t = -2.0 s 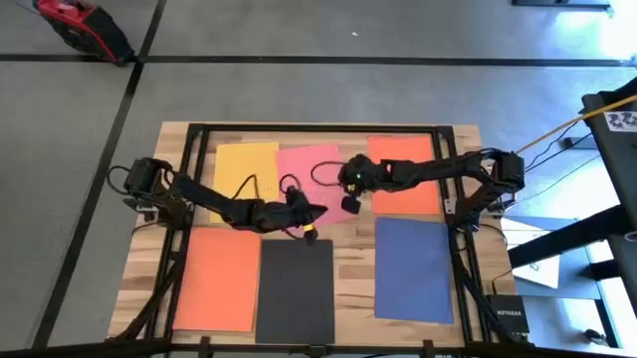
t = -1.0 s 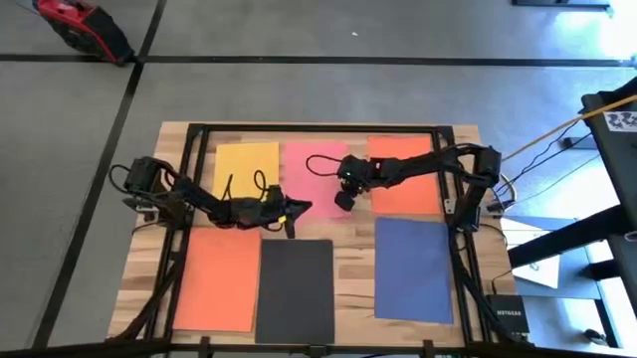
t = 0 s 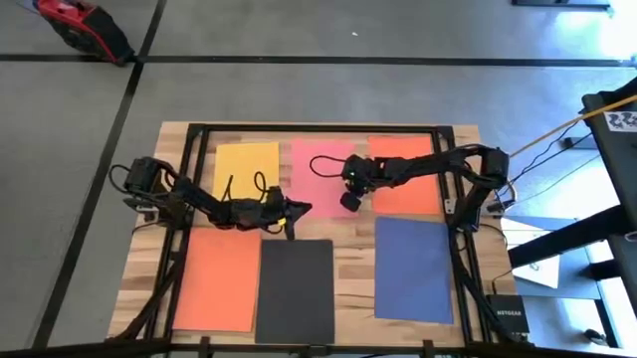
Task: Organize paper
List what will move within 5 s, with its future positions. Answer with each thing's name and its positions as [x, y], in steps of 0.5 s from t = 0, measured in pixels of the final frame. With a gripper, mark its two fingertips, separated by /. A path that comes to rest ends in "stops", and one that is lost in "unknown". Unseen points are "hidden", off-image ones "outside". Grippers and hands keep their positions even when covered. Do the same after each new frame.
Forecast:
left gripper: [312, 207]/[312, 205] [306, 237]/[306, 234] [270, 250]/[270, 247] [263, 240]/[263, 228] stops
right gripper: [346, 189]/[346, 185] [342, 196]/[342, 192] [339, 212]/[339, 208] [338, 212]/[338, 208] [338, 212]/[338, 208] [338, 212]/[338, 208] [338, 212]/[338, 208] [343, 215]/[343, 211] stops

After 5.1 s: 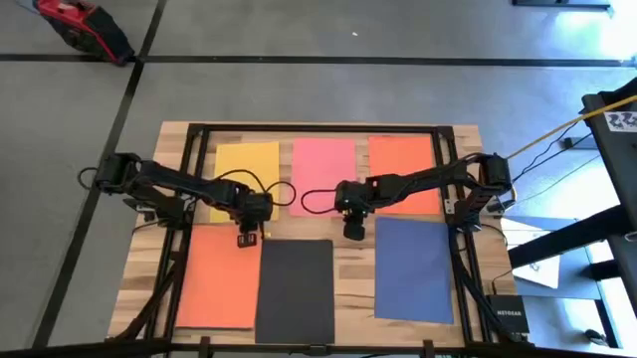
orange paper sheet: [221, 275] [221, 276] [220, 277] [220, 277] [226, 272] [237, 261] [249, 251] [252, 250] stops
left gripper: [263, 238]/[263, 223] [263, 237]/[263, 225] [264, 237]/[264, 228] [265, 237]/[265, 231] [270, 232]/[270, 229] [272, 221]/[272, 218] [270, 209]/[270, 206] [270, 207]/[270, 204] stops
right gripper: [344, 215]/[344, 211] [344, 215]/[344, 211] [343, 215]/[343, 211] [342, 215]/[342, 211] [332, 226]/[332, 219] [322, 224]/[321, 217] [304, 216]/[303, 209] [285, 210]/[287, 201] [274, 210]/[277, 200] [272, 209]/[275, 200] [271, 204]/[271, 201]

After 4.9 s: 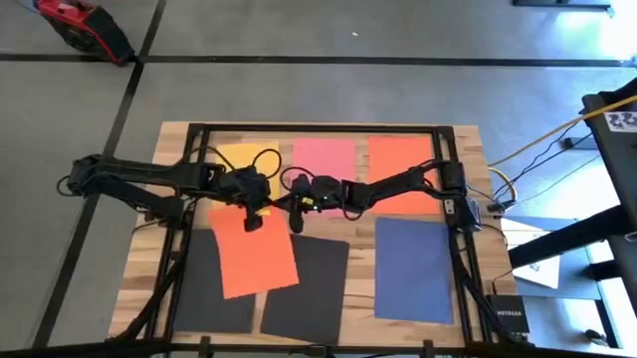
orange paper sheet: [254, 248] [256, 245] [283, 234] [353, 204] [379, 186] [401, 170] [404, 169] [402, 171] stops
left gripper: [273, 208]/[273, 201] [271, 204]/[272, 196] [265, 186]/[264, 181] [268, 192]/[268, 189] [270, 191]/[270, 188] [272, 191]/[272, 188] [273, 193]/[273, 190] stops
right gripper: [271, 205]/[271, 202] [272, 203]/[272, 200] [296, 190]/[296, 187] [361, 162]/[361, 159] [391, 147]/[392, 144] [417, 134]/[418, 131] [419, 133]/[420, 130] [417, 134]/[418, 131] [415, 135]/[418, 129] [412, 134]/[415, 120] [406, 134]/[410, 122]

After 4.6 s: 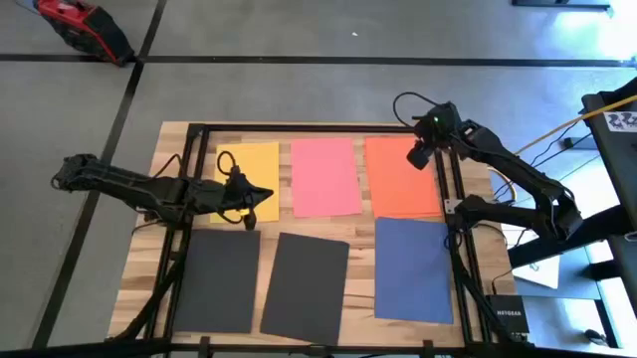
left gripper: [274, 194]/[274, 191] [273, 198]/[273, 195] [272, 202]/[272, 199] [269, 212]/[269, 208] [260, 228]/[260, 222] [252, 243]/[252, 236] stops
right gripper: [411, 133]/[414, 118] [404, 135]/[408, 123] [398, 141]/[401, 131] [392, 155]/[392, 142] [386, 167]/[384, 150] [379, 180]/[377, 158] stops

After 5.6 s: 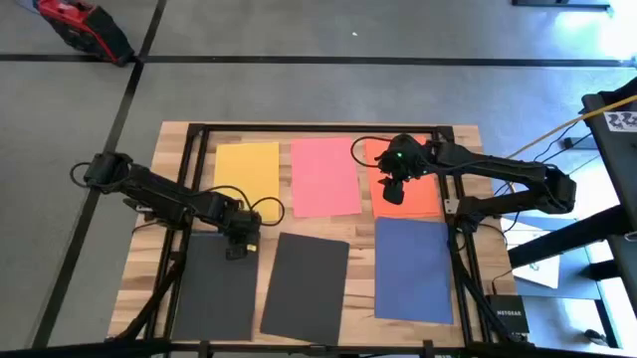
black paper sheet: [217, 286] [217, 288] [226, 286] [229, 284] [229, 284] [229, 284] [231, 284] [250, 276] [269, 277] [287, 279] [295, 280]
left gripper: [250, 250]/[251, 238] [250, 250]/[251, 243] [264, 245]/[265, 241] [273, 241]/[274, 236] [272, 245]/[274, 233] [275, 248]/[277, 234] [277, 245]/[278, 239] [293, 237]/[294, 233] [308, 233]/[309, 230] [322, 230]/[323, 227] [321, 229]/[322, 226]

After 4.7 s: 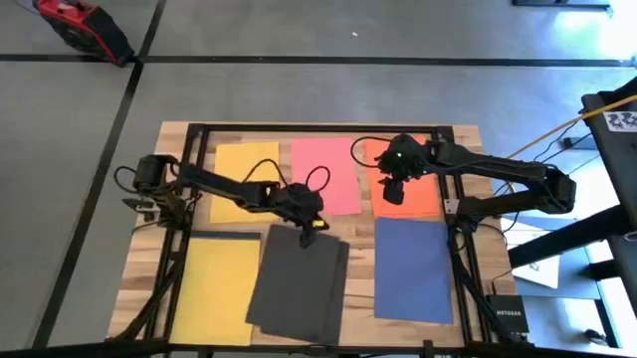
black paper sheet: [306, 288] [306, 288] [306, 288] [306, 288] [309, 288] [315, 287] [320, 284] stops
black paper sheet: [295, 280] [295, 280] [295, 280] [295, 280] [298, 282] [303, 281] [308, 278] [308, 278] [308, 278] [315, 277] [320, 275]
left gripper: [327, 229]/[328, 226] [317, 230]/[318, 226] [280, 271]/[282, 266] [274, 290]/[276, 286] [275, 299]/[277, 295] [282, 298]/[284, 294] [279, 299]/[281, 295] [267, 307]/[269, 303] [267, 307]/[269, 303] [276, 306]/[278, 302] [287, 297]/[289, 293]
right gripper: [378, 182]/[375, 159] [381, 184]/[376, 161] [379, 194]/[373, 179] [359, 234]/[355, 223] [346, 250]/[344, 242] [345, 248]/[343, 242] [352, 247]/[350, 242] [351, 256]/[349, 252] [346, 268]/[344, 265] [345, 267]/[343, 263] [344, 260]/[343, 256]

